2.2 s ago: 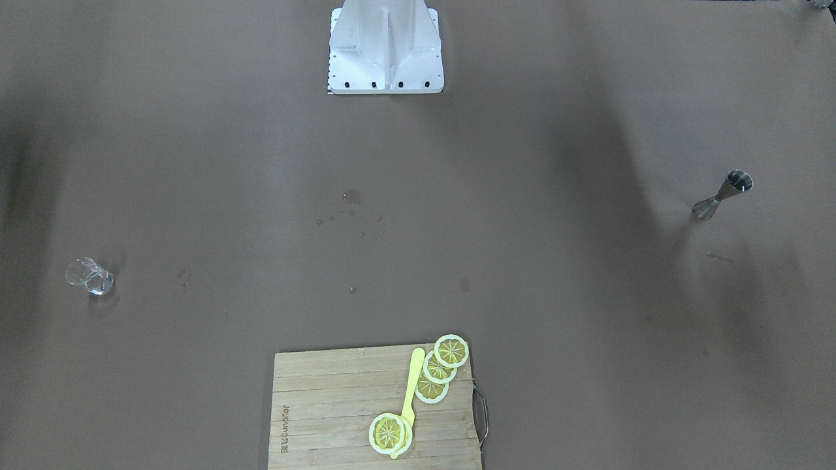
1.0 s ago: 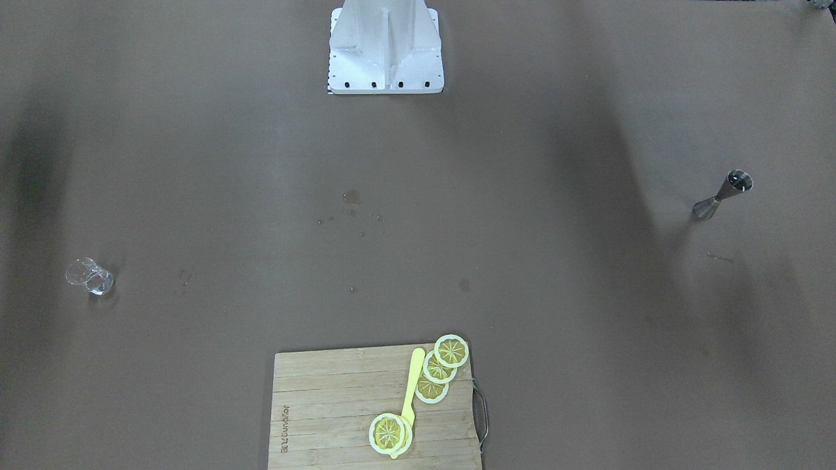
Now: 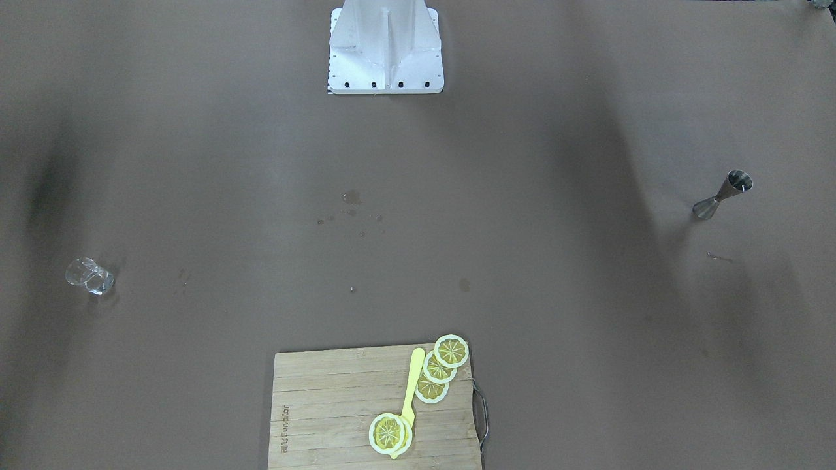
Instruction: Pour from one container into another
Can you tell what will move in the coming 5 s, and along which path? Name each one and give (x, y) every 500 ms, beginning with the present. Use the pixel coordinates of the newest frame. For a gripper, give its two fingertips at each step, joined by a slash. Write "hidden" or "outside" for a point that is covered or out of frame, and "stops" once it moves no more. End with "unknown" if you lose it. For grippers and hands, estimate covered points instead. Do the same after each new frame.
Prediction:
robot's left gripper: outside outside outside outside outside outside outside outside outside/(824, 188) (797, 222)/(733, 204) (737, 205)/(680, 191)
robot's right gripper: outside outside (27, 223)/outside (39, 215)/(2, 254) (44, 213)/(11, 256) (46, 221)/(14, 263) (48, 232)/(17, 275) (57, 249)/(27, 293) (75, 256)/(48, 300) (89, 256)/(64, 300) (100, 260)/(77, 304)

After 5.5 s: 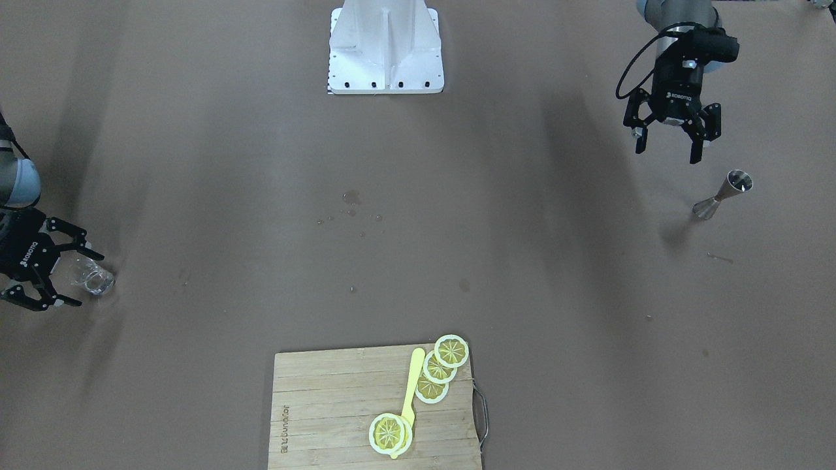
small clear glass cup: (90, 277) (90, 277) (88, 277) (86, 278) (73, 286) (60, 295) (55, 293) (58, 282) (64, 279) (70, 277) (71, 276)
robot's left gripper: (694, 164)/(643, 155) (704, 137)/(655, 132) (711, 132)/(667, 127) (720, 141)/(678, 136) (721, 147)/(678, 144) (723, 153)/(683, 149) (740, 164)/(701, 162) (744, 176)/(705, 177) (747, 186)/(709, 189) (737, 193)/(703, 197) (738, 194)/(707, 199)
robot's right gripper: (102, 261)/(81, 303) (102, 264)/(84, 300) (105, 267)/(89, 299) (100, 272)/(88, 295) (80, 278)/(66, 302) (73, 288)/(57, 314) (70, 288)/(53, 317) (77, 274)/(59, 305) (87, 266)/(68, 296) stops

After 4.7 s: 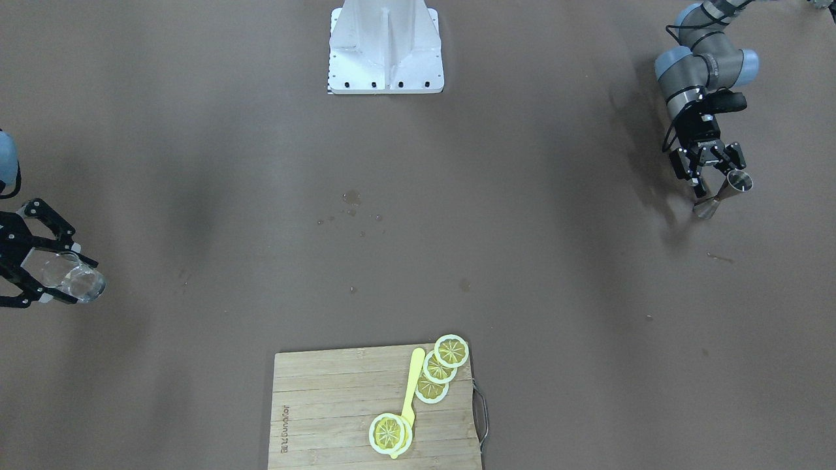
small clear glass cup: (72, 277) (71, 276) (70, 275) (71, 275) (75, 277) (90, 265) (106, 251) (134, 224) (159, 210) (183, 200) (197, 188)
steel double-cone jigger: (722, 196) (722, 196) (722, 196) (723, 195) (724, 195) (710, 184) (694, 173) (653, 160) (605, 172) (557, 189) (512, 215)
robot's left gripper: (736, 193)/(703, 197) (738, 196)/(709, 200) (735, 200)/(715, 203) (735, 201)/(716, 204) (728, 203)/(718, 204) (723, 195)/(715, 196) (696, 182)/(688, 182) (656, 170)/(647, 169) (593, 170)/(583, 169) (554, 189)/(543, 189) (518, 229)/(505, 229)
robot's right gripper: (94, 268)/(76, 299) (90, 268)/(71, 299) (87, 267)/(68, 298) (95, 267)/(77, 298) (98, 268)/(80, 299) (101, 265)/(83, 296) (128, 245)/(110, 276) (154, 215)/(139, 245) (180, 207)/(167, 237) (208, 197)/(198, 225) (210, 189)/(202, 216)

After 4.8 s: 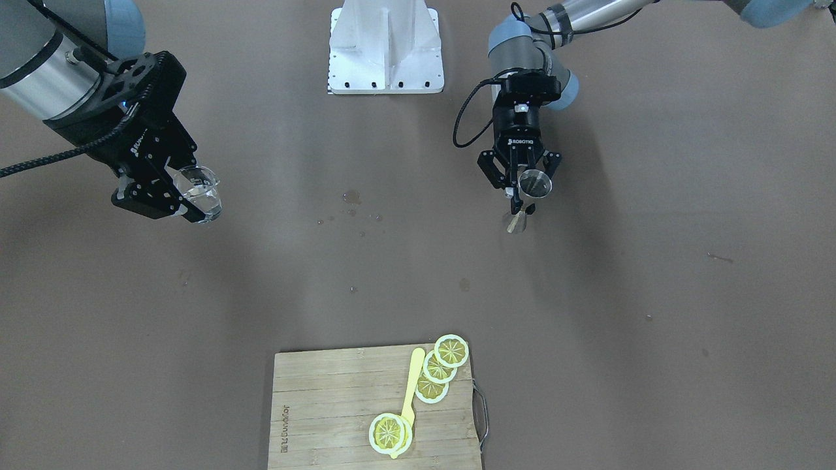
small clear glass cup: (197, 193) (196, 180) (204, 176) (217, 177) (233, 180) (261, 198) (289, 216) (314, 227) (333, 225) (340, 228) (342, 233)
steel double-cone jigger: (528, 200) (486, 241) (454, 258) (427, 261) (404, 263) (396, 257) (388, 251) (382, 248) stops
robot's left gripper: (531, 213)/(519, 213) (492, 258)/(479, 258) (455, 273)/(441, 273) (428, 276)/(415, 276) (409, 278)/(397, 278) (397, 271)/(384, 271) (389, 265)/(377, 264) stops
robot's right gripper: (210, 191)/(201, 218) (211, 179)/(205, 207) (200, 173)/(192, 200) (214, 175)/(206, 204) (246, 176)/(239, 205) (275, 197)/(270, 227) (294, 224)/(289, 255) (312, 218)/(308, 249) (326, 217)/(325, 247) (335, 225)/(336, 255) (332, 226)/(334, 257)

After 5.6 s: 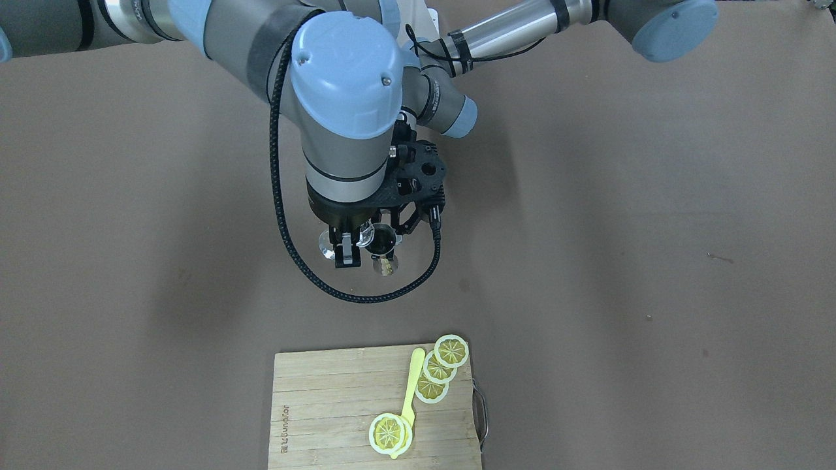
small clear glass cup: (345, 239) (343, 238) (342, 237) (341, 236) (341, 233) (341, 229) (339, 224) (337, 221) (331, 233) (324, 246) (320, 253)
robot's left gripper: (388, 262)/(376, 261) (389, 262)/(376, 261) (389, 262)/(376, 261) (389, 261)/(376, 260) (389, 259)/(376, 259) (388, 258)/(375, 257) (388, 258)/(375, 257) (388, 258)/(376, 257) (388, 258)/(376, 257) (390, 258)/(377, 257) (404, 251)/(391, 250)
robot's right gripper: (339, 226)/(341, 258) (328, 219)/(331, 251) (332, 220)/(337, 251) (332, 226)/(337, 258) (333, 225)/(338, 257) (330, 218)/(336, 252) (327, 211)/(334, 244) (327, 208)/(333, 241) (321, 212)/(327, 246) (316, 223)/(320, 259) (301, 242)/(301, 279)

